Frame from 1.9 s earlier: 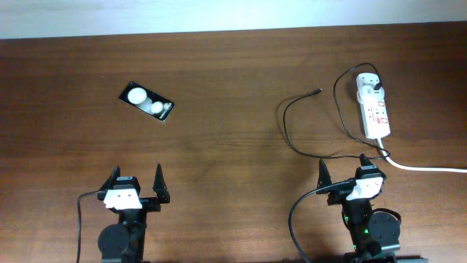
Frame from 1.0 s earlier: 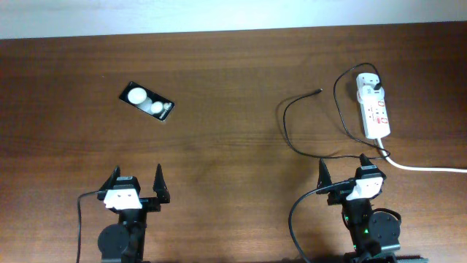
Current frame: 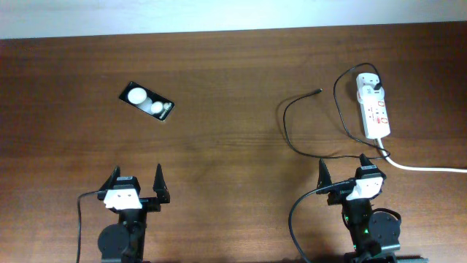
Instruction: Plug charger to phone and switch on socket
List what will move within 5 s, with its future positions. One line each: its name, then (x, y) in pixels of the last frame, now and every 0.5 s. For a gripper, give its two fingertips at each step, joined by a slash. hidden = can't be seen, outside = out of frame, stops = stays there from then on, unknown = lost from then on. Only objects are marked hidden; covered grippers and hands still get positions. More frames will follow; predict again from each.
robot's left gripper: (120, 168)/(158, 166) (123, 168)/(162, 167) (126, 168)/(165, 168) (120, 154)/(160, 154) (128, 130)/(166, 128) (107, 123)/(143, 105) (123, 109)/(147, 84) (129, 102)/(145, 74) (138, 113)/(156, 88) (139, 115)/(157, 91) (141, 115)/(156, 97)

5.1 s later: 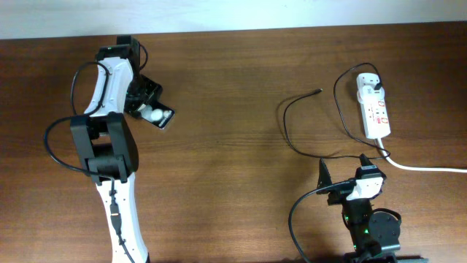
black smartphone: (147, 109) (163, 109) (166, 107) (167, 111) (165, 107) (161, 88) (163, 88) (170, 157) (189, 159) (201, 151) (206, 146)
robot's left gripper: (142, 119)/(157, 102) (155, 113)/(176, 105) (156, 113)/(185, 103) (159, 113)/(181, 104) (154, 107)/(176, 98) (151, 90)/(175, 82) (148, 86)/(179, 80) (156, 157)/(183, 145) (178, 163)/(198, 146) (193, 156)/(210, 135) (197, 153)/(212, 131)
robot's right gripper: (322, 160)/(360, 155) (322, 160)/(360, 155) (322, 160)/(360, 155) (322, 160)/(360, 155) (322, 160)/(360, 155) (322, 160)/(360, 155) (322, 160)/(360, 155) (322, 160)/(360, 155) (322, 160)/(360, 155) (302, 170)/(313, 169) (295, 176)/(302, 177)

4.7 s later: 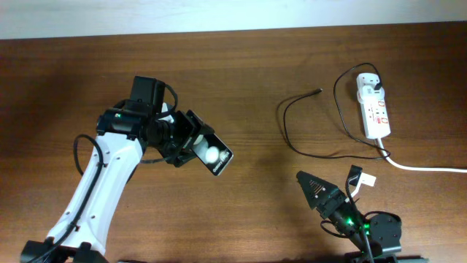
black smartphone: (205, 147) (206, 146) (207, 145) (209, 145) (213, 143) (217, 142) (221, 142) (221, 145) (217, 150) (214, 154) (211, 159)
robot's left gripper: (197, 153)/(211, 131) (198, 153)/(212, 131) (198, 152)/(212, 130) (201, 152)/(215, 129) (202, 152)/(215, 129) (210, 150)/(224, 128) (213, 150)/(228, 129) (201, 148)/(221, 119) (133, 187)/(167, 167) (168, 197)/(181, 169) (187, 182)/(187, 161)
robot's right gripper: (299, 173)/(304, 175) (289, 170)/(298, 171) (226, 163)/(247, 157) (218, 151)/(233, 147) (215, 147)/(227, 145) (218, 146)/(227, 145) (222, 145)/(225, 145) (222, 148)/(223, 148) (215, 157)/(215, 157) (222, 157)/(222, 158) (212, 169)/(212, 169)

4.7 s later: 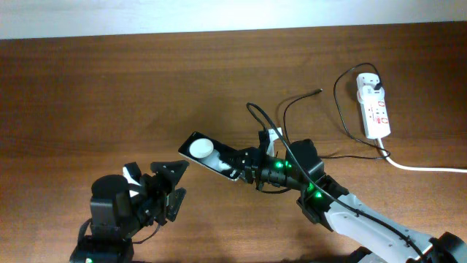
black smartphone: (213, 156) (210, 161) (206, 165) (203, 168) (202, 166) (198, 162) (178, 151) (188, 152) (196, 161) (198, 162) (200, 160)
black charger cable: (336, 121) (336, 121) (336, 121) (336, 121) (336, 121) (336, 121) (336, 121) (336, 121) (336, 121) (337, 127) (337, 135)
robot's left gripper: (183, 190)/(186, 163) (192, 178)/(193, 158) (200, 168)/(200, 156) (203, 166)/(204, 160) (200, 160)/(200, 157) (198, 154)/(198, 153) (166, 144)/(166, 143) (193, 145)/(193, 144) (199, 154)/(200, 154) stops
robot's right gripper: (222, 157)/(222, 158) (210, 171)/(210, 172) (211, 168)/(211, 169) (209, 170)/(209, 170) (209, 168)/(209, 169) (209, 165)/(210, 170) (209, 161)/(226, 173) (264, 138)/(294, 148) (293, 87)/(314, 95) (305, 91)/(313, 95) (274, 125)/(275, 125)

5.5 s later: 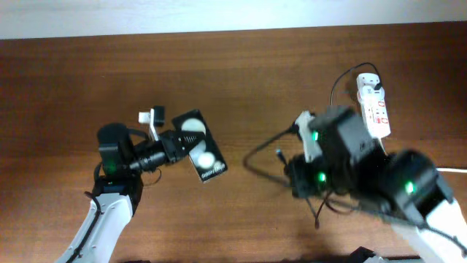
black charger cable: (334, 151) (324, 150) (319, 149) stops
robot's left gripper: (203, 137)/(203, 137) (203, 127)/(203, 127) (203, 128)/(203, 127) (203, 128)/(203, 127) (203, 128)/(203, 127) (203, 128)/(203, 127) (203, 129)/(203, 128) stops
robot's right gripper: (288, 170)/(288, 170) (241, 192)/(241, 192) (229, 190)/(229, 190) (231, 189)/(231, 189) (228, 188)/(228, 188) (230, 188)/(230, 188) (230, 187)/(230, 187) (233, 190)/(234, 189) (232, 194)/(232, 194) (230, 190)/(230, 190) (229, 190)/(229, 190)

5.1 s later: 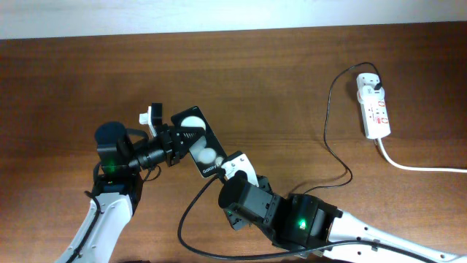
robot's right gripper: (229, 190)/(229, 190) (228, 190)/(228, 190) (224, 188)/(224, 188) (220, 186)/(220, 186) (251, 190)/(252, 190) (231, 184)/(232, 184) (228, 192)/(228, 192) stops

